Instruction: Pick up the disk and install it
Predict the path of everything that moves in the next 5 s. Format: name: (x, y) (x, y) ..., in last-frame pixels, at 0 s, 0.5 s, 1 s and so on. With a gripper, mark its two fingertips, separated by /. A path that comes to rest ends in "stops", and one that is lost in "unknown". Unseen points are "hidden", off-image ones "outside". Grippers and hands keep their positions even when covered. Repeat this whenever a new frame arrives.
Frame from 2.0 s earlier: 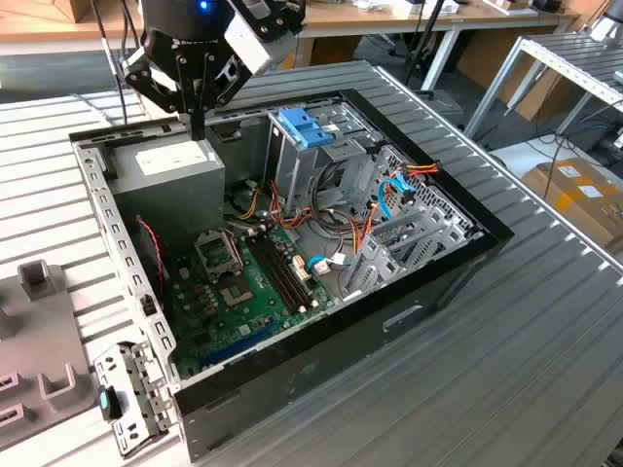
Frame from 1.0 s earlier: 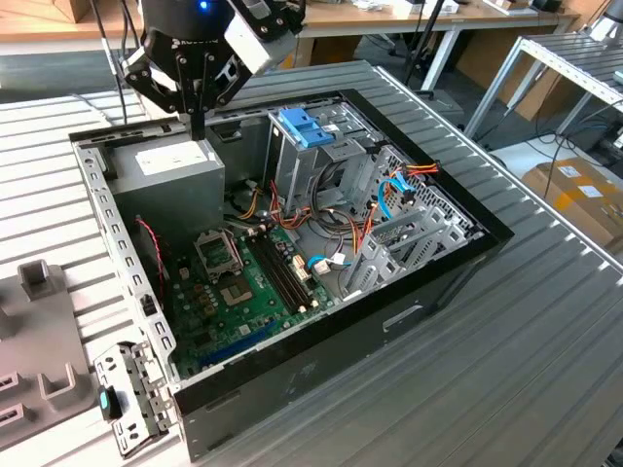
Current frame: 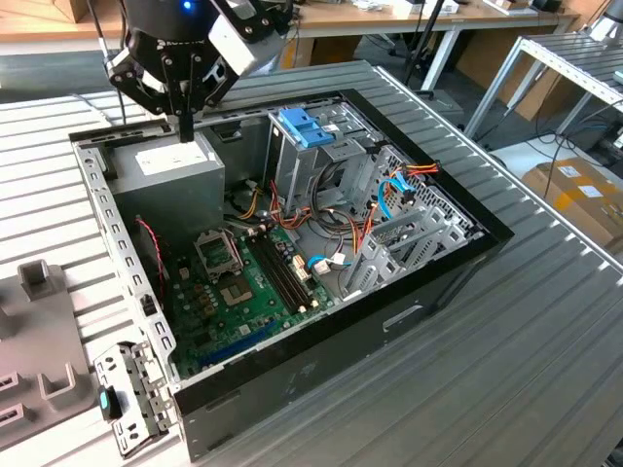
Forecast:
gripper: (186, 140)/(185, 140) (179, 141)/(179, 141) (176, 141)/(176, 141) (169, 141)/(168, 141) (163, 142)/(162, 142) (156, 143)/(156, 143) (143, 145)/(142, 145) (124, 149)/(123, 149) (108, 151)/(107, 152) stops

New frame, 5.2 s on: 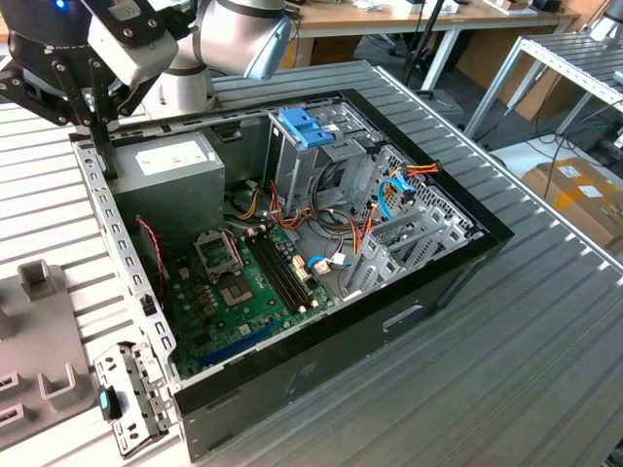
gripper: (103, 152)/(102, 152) (100, 153)/(100, 153) (95, 154)/(94, 154) (95, 154)/(94, 154) (88, 153)/(87, 153) (69, 155)/(69, 155) (48, 159)/(47, 159) (32, 162)/(31, 162) (7, 166)/(7, 166) outside outside

